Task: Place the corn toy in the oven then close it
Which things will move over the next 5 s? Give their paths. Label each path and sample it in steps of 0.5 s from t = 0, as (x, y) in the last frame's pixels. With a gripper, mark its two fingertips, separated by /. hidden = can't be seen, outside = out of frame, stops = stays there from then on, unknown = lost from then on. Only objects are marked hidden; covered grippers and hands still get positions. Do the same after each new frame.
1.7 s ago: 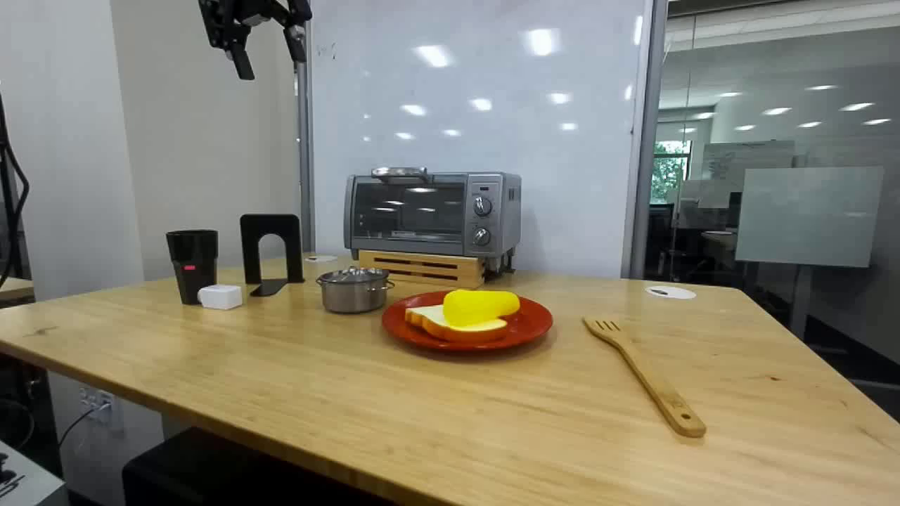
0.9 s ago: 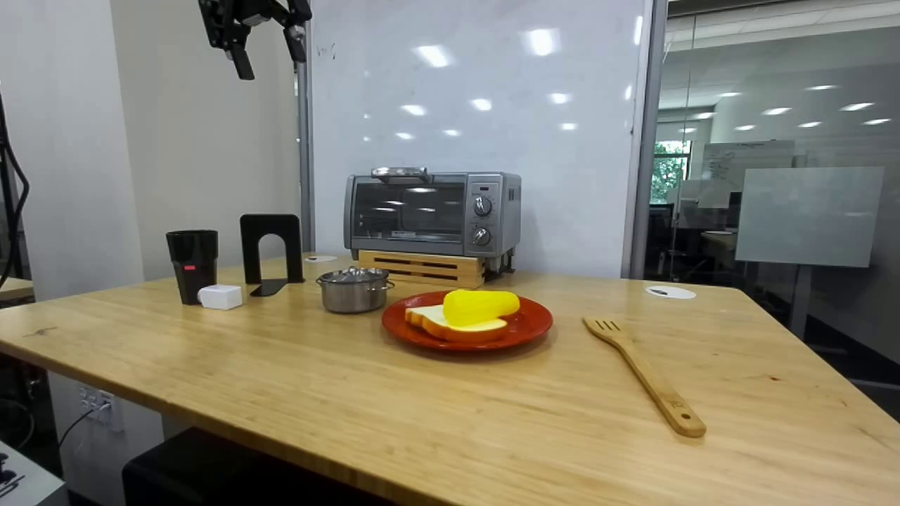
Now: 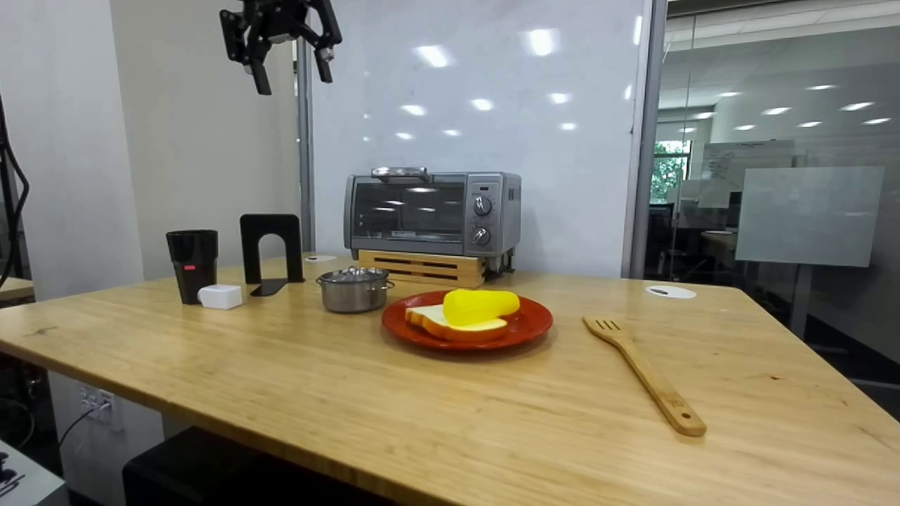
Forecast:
gripper: (327, 81)/(271, 93) (372, 119)/(313, 127) (407, 135)/(366, 152) (404, 124)/(376, 149) (404, 124)/(376, 149) (401, 136)/(375, 160) (399, 153)/(375, 176) (408, 159)/(387, 181) (405, 169)/(385, 189) (394, 173)/(371, 188) (389, 168)/(365, 180)

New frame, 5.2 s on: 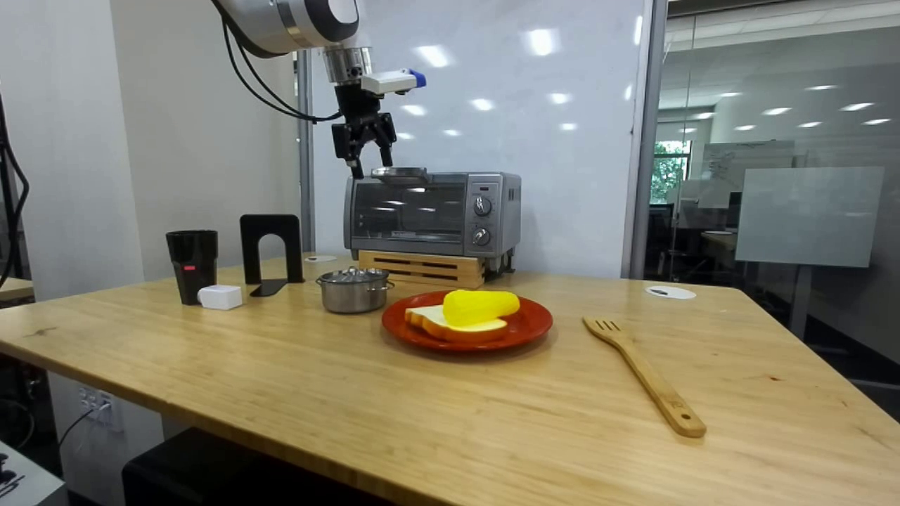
glass oven door: (408, 209) (408, 209) (408, 209) (407, 209) (406, 209) (402, 211) (396, 213) (391, 219) (386, 232) (382, 246) (380, 252)
steel pot lid: (353, 275) (353, 275) (353, 275) (353, 275) (353, 275) (353, 275) (353, 275) (335, 287) (280, 322) (225, 356) (200, 372)
gripper: (388, 166)/(362, 178) (398, 158)/(374, 172) (414, 167)/(392, 182) (414, 167)/(395, 182) (405, 181)/(382, 192) (393, 194)/(368, 202) (374, 199)/(348, 205) (358, 191)/(330, 195) (351, 165)/(321, 170) (408, 135)/(373, 143) (478, 136)/(433, 151)

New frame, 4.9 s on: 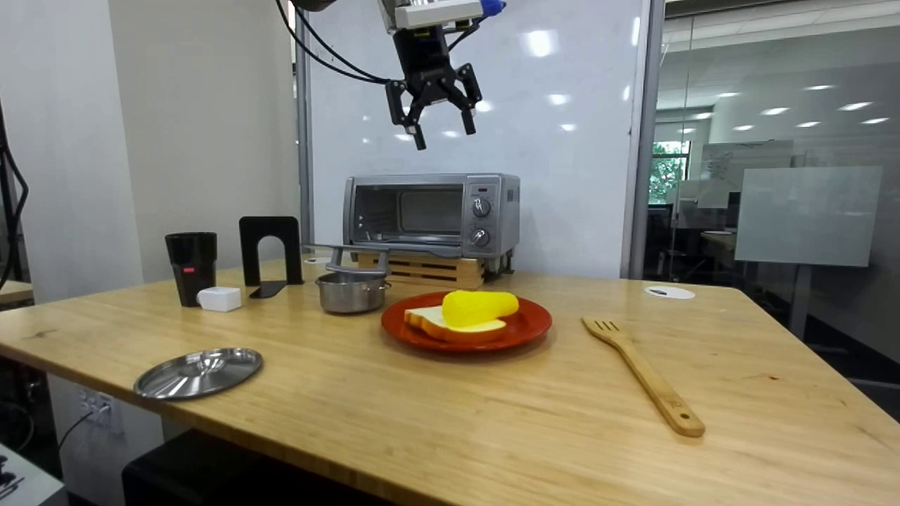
yellow corn toy: (480, 306) (480, 306) (480, 306) (480, 306) (480, 306) (480, 306) (480, 306) (467, 301) (447, 252) (400, 193) (388, 197)
gripper: (471, 132)/(427, 147) (510, 175)/(460, 193) (504, 166)/(454, 184) (518, 211)/(463, 225) (527, 259)/(471, 270) (524, 282)/(473, 288) (503, 307)/(454, 306) (485, 309)/(460, 309) (468, 264)/(451, 268) (412, 196)/(396, 202) (396, 202)/(382, 209)

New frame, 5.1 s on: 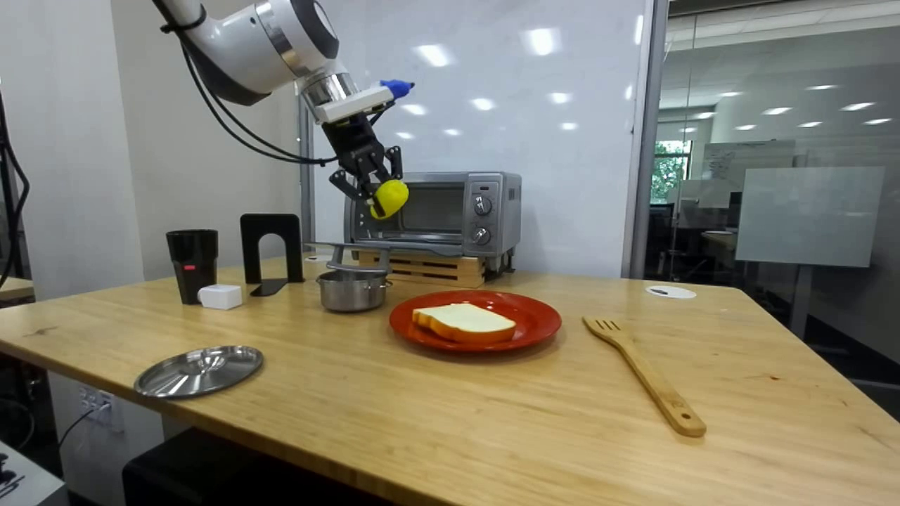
yellow corn toy: (388, 200) (402, 217) (413, 201) (420, 193) (424, 189) (426, 193) (434, 197) (434, 199) stops
gripper: (397, 206)/(383, 214) (407, 225)/(398, 234) (416, 205)/(415, 215) (426, 181)/(427, 193) (425, 194)/(425, 207) (426, 194)/(427, 207) (435, 200)/(436, 212) (434, 199)/(434, 212) (432, 203)/(432, 216) stops

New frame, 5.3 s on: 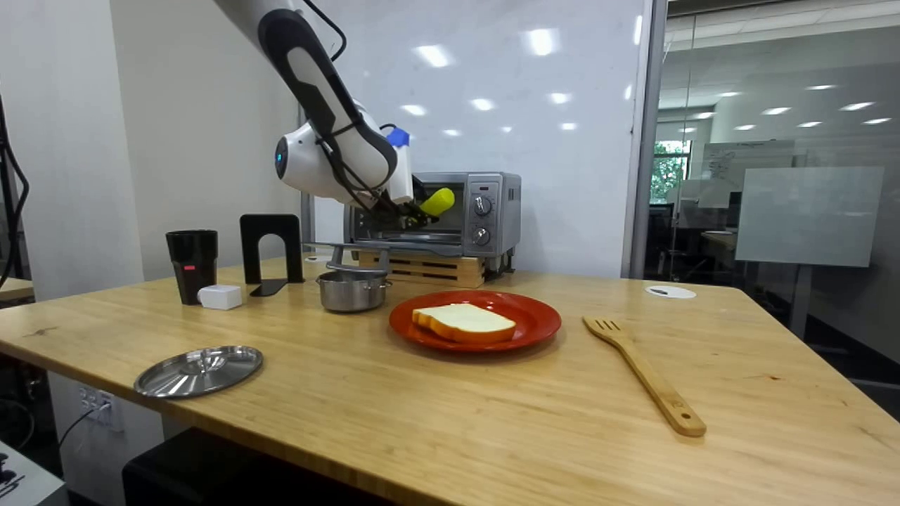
yellow corn toy: (435, 205) (438, 220) (441, 234) stops
gripper: (431, 205)/(433, 221) (430, 200)/(434, 232) (429, 198)/(432, 231) (420, 190)/(419, 223) (409, 183)/(403, 217) (388, 194)/(369, 226) (349, 217)/(318, 244) (348, 197)/(321, 223) (372, 200)/(350, 226) (379, 199)/(362, 228) (374, 208)/(359, 241)

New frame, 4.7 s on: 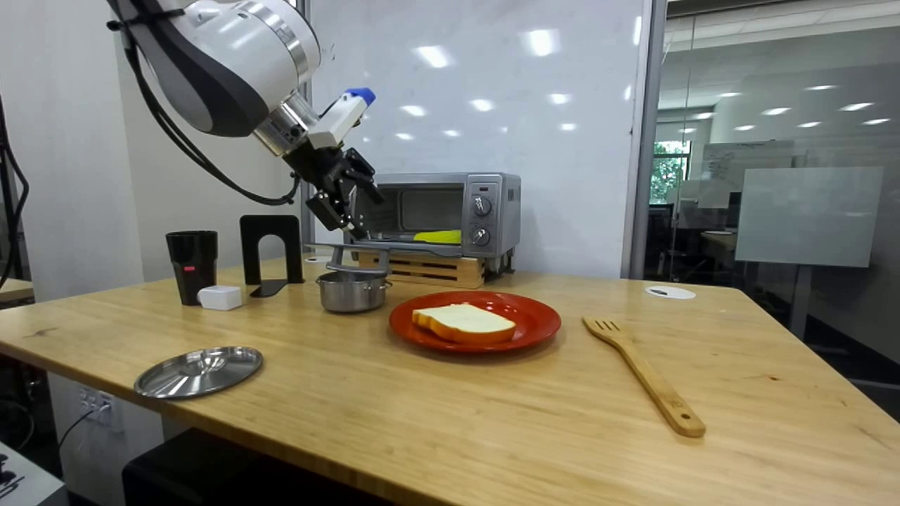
gripper: (377, 203)/(362, 234) (372, 212)/(358, 246) (377, 217)/(365, 252) stops

